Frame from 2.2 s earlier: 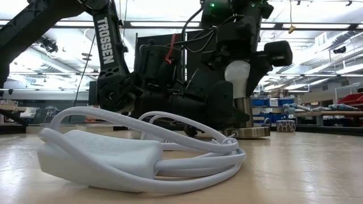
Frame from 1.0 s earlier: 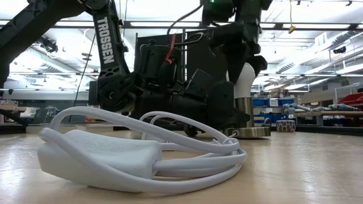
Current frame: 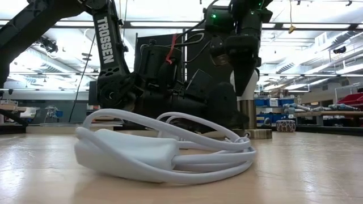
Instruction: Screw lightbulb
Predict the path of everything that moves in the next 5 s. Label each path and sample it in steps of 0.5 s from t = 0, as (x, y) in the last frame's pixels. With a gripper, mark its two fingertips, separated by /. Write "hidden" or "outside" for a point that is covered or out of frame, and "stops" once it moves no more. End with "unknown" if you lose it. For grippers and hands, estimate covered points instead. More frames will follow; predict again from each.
metal lamp base with socket: (246, 121) (243, 121) (244, 121) (246, 121) (247, 121) (247, 121) (247, 121) (250, 121) (252, 119) stops
coiled white power cord with switch: (164, 149) (178, 147) (181, 147) (181, 147) (181, 147) (181, 147) (181, 147) (176, 148) (174, 149) stops
robot's left gripper: (238, 127)/(248, 124) (231, 126)/(243, 123) (240, 118)/(257, 118) (245, 120)/(257, 120) (244, 121)/(256, 121) (244, 121)/(256, 121) (245, 121)/(257, 121) (249, 121)/(261, 120) stops
robot's right gripper: (239, 96)/(241, 103) (233, 94)/(236, 101) (229, 93)/(234, 101) (234, 92)/(237, 100) (242, 96)/(249, 102) (245, 95)/(246, 101) (250, 94)/(242, 101) (257, 97)/(231, 97) (257, 93)/(232, 95) (249, 70)/(242, 82) (242, 90)/(251, 98)

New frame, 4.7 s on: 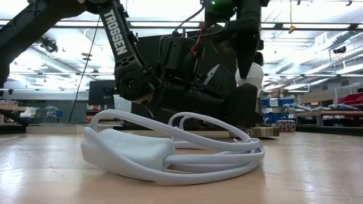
robot's right gripper: (243, 77)/(246, 86) (239, 92)/(250, 99) (242, 92)/(248, 98) (245, 90)/(235, 96) (256, 94)/(231, 94) (246, 63)/(223, 72) (266, 41)/(256, 56) (267, 52)/(272, 69) (260, 91)/(269, 100) (270, 104)/(281, 108) (261, 88)/(265, 96)

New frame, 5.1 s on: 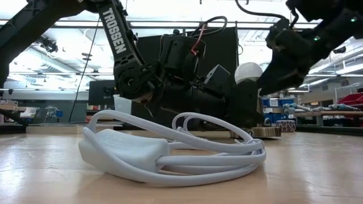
robot's right gripper: (256, 87)/(260, 94) (275, 96)/(283, 98) (260, 86)/(258, 95) (262, 94)/(266, 99) (272, 75)/(268, 85) (255, 89)/(253, 98) (274, 100)/(276, 102) (265, 78)/(263, 89) (247, 86)/(248, 97) (272, 94)/(276, 96) (261, 81)/(259, 91)

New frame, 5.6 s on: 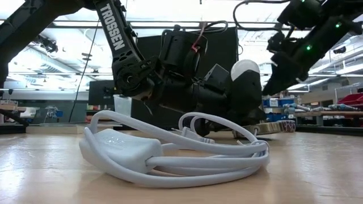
white lightbulb: (246, 77) (246, 77) (246, 77) (247, 77) (247, 76) (248, 76) (247, 76) (249, 75) (250, 75) (252, 73) (253, 73)
robot's right gripper: (263, 95)/(269, 94) (256, 78)/(252, 90) (258, 82)/(259, 89) (270, 83)/(268, 97) (252, 83)/(247, 93) (247, 92)/(240, 98) (248, 93)/(239, 98) (255, 94)/(240, 98) (259, 96)/(235, 96) (273, 82)/(251, 87) (287, 91)/(273, 99)

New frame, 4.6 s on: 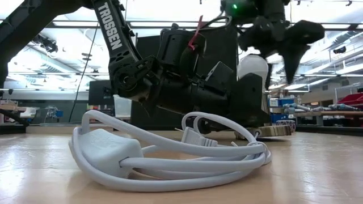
white lightbulb: (253, 73) (253, 73) (251, 74) hidden hidden hidden (195, 124) (197, 125) (199, 125) (197, 125) (195, 125)
metal lamp base with socket: (260, 117) (260, 117) (260, 116) (259, 116) (250, 116) (246, 119) (241, 121) stops
coiled white power cord with switch: (170, 153) (170, 153) (170, 153) (169, 152) (176, 150) (178, 148) stops
robot's left gripper: (255, 129)/(269, 125) (255, 128)/(268, 125) (254, 128)/(267, 125) (253, 129)/(267, 125) (246, 129)/(259, 125) (246, 128)/(260, 128) (238, 122)/(257, 123) (226, 106)/(241, 105) (208, 76)/(221, 68) (176, 11)/outside (131, 29)/(128, 13)
robot's right gripper: (286, 83)/(264, 89) (282, 88)/(270, 98) (258, 82)/(253, 92) (270, 88)/(267, 89) (279, 102)/(283, 106) (279, 96)/(281, 105) (282, 85)/(283, 98) (272, 52)/(272, 68) (254, 23)/(258, 39) outside/(251, 1) outside/(256, 11)

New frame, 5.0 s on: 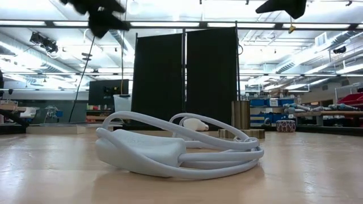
robot's left gripper: (131, 29)/(128, 13) (121, 50)/(120, 35) (121, 45)/(123, 25) (133, 25)/(132, 7) (119, 39)/(116, 21) (113, 66)/(110, 51) (97, 98)/(94, 89) (99, 74)/(95, 61) (98, 57)/(92, 40) stops
robot's right gripper: outside/(256, 11) outside/(256, 7) outside outside outside outside outside stops

